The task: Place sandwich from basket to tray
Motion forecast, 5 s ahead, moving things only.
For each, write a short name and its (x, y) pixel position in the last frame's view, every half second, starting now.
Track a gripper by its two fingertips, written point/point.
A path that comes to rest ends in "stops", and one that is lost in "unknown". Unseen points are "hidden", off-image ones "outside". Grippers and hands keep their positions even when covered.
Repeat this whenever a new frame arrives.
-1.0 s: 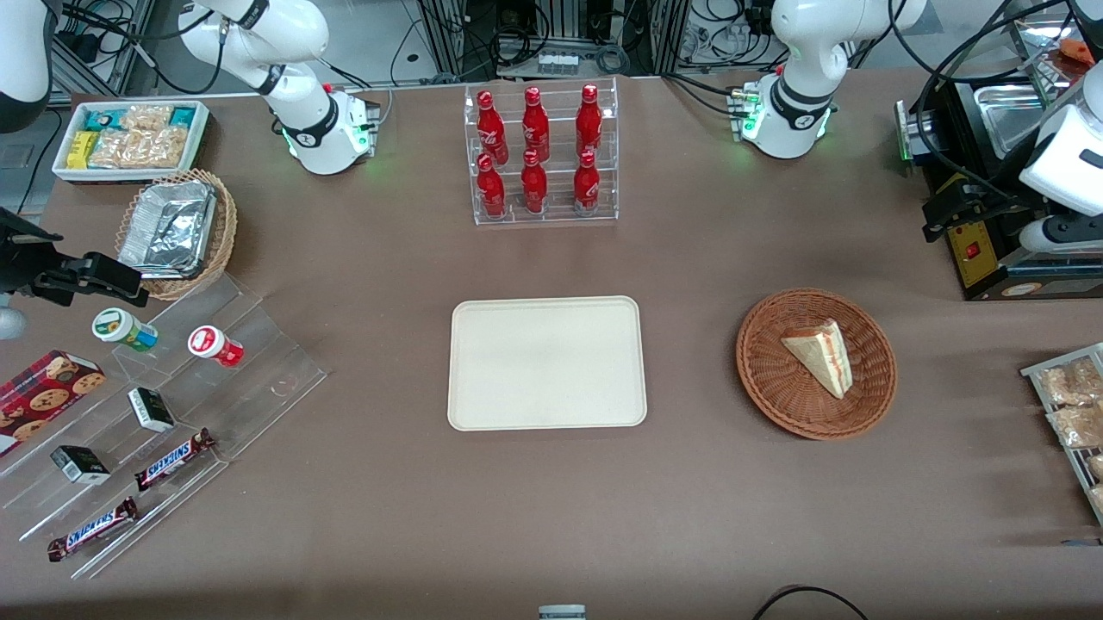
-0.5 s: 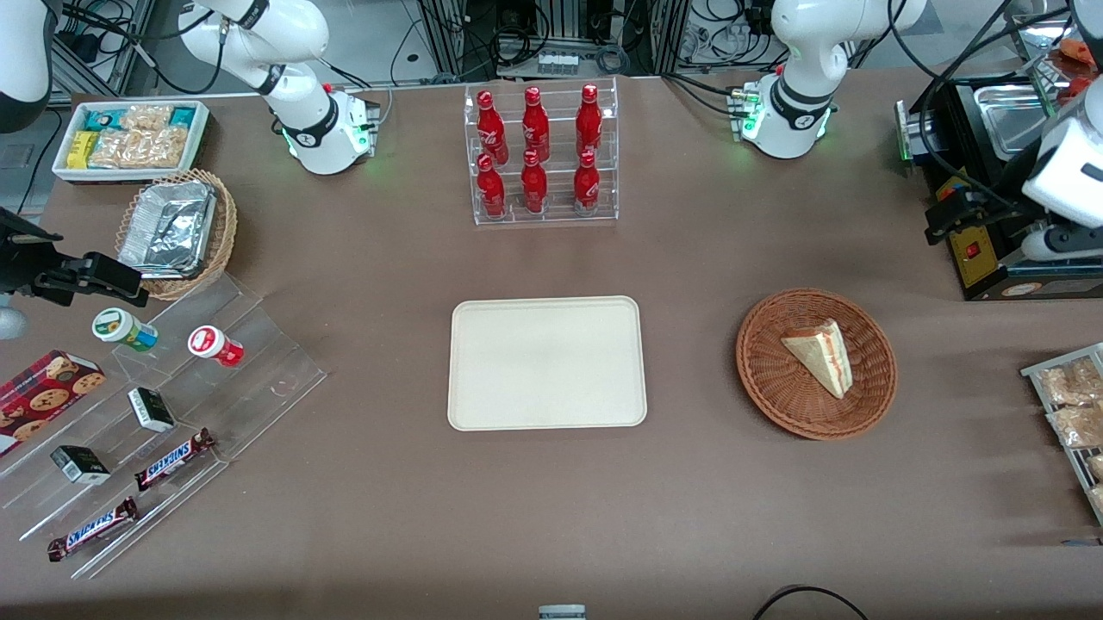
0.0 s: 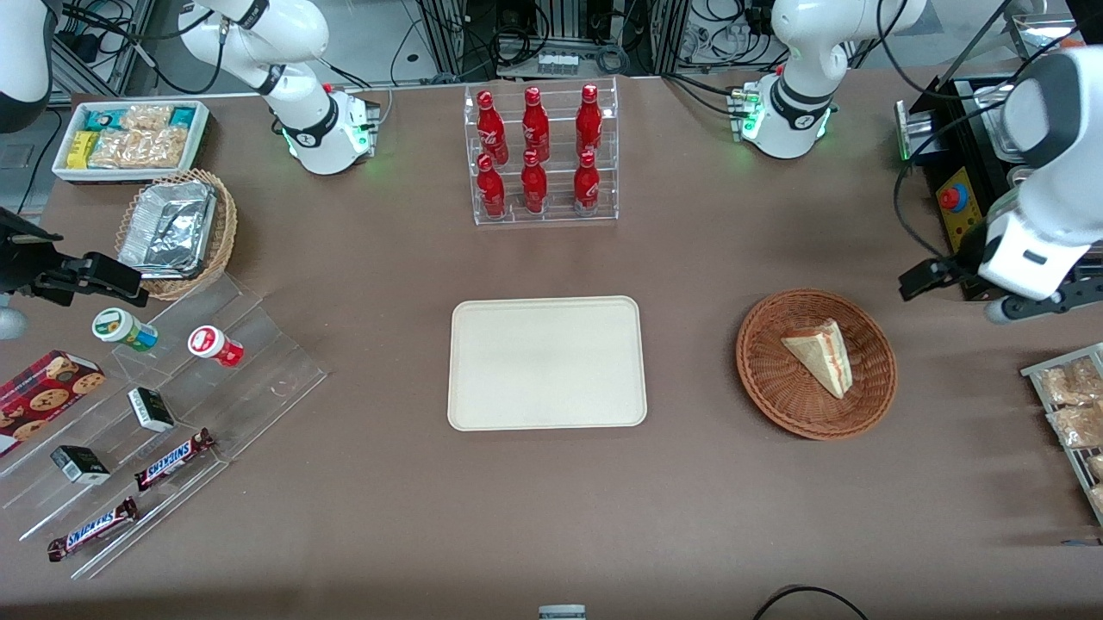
triangular sandwich: (822, 355) (822, 355) (822, 355) (822, 357) (822, 358) (817, 360) (781, 359) (681, 363) (616, 367) (591, 371) (585, 370)
gripper: (907, 294)/(964, 281) (858, 331)/(903, 308) (822, 353)/(862, 328) (809, 358)/(846, 333) (813, 354)/(833, 339) (821, 350)/(828, 344) (782, 343)/(789, 339) (670, 333)/(678, 332) (608, 336)/(616, 336) (591, 347)/(598, 347) (587, 353)/(594, 353)

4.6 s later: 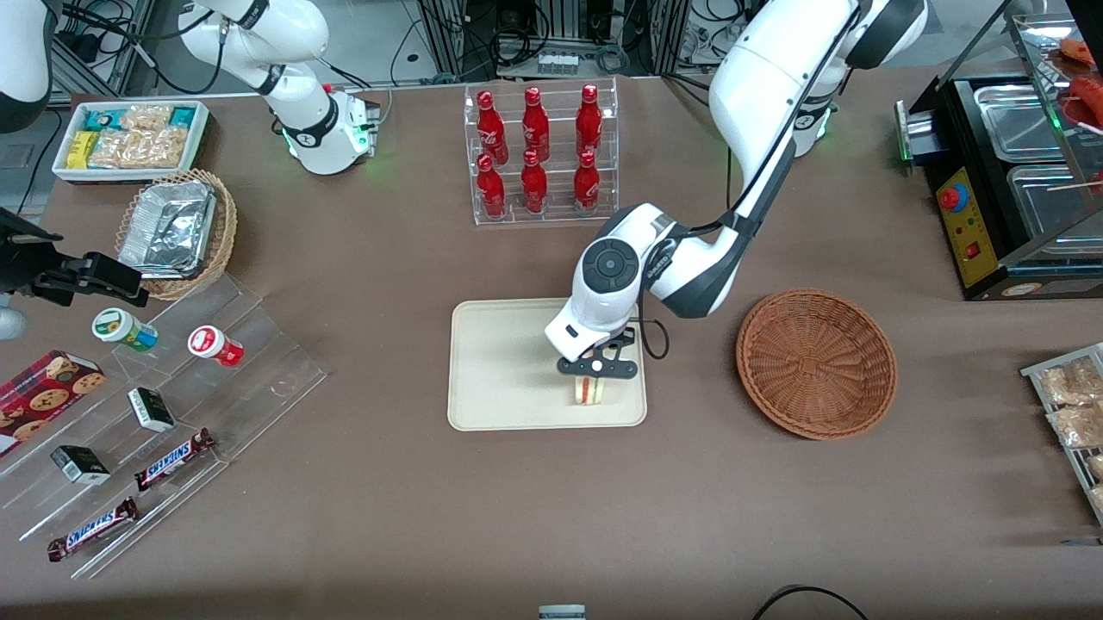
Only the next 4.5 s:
gripper: (589, 349)/(596, 350) (586, 352)/(593, 352) (564, 346)/(597, 348) (558, 354)/(605, 355) (579, 364)/(628, 363) (635, 382)/(687, 376) (720, 398)/(774, 386) (837, 376)/(896, 366) (910, 300)/(977, 292) (932, 268)/(1002, 258)

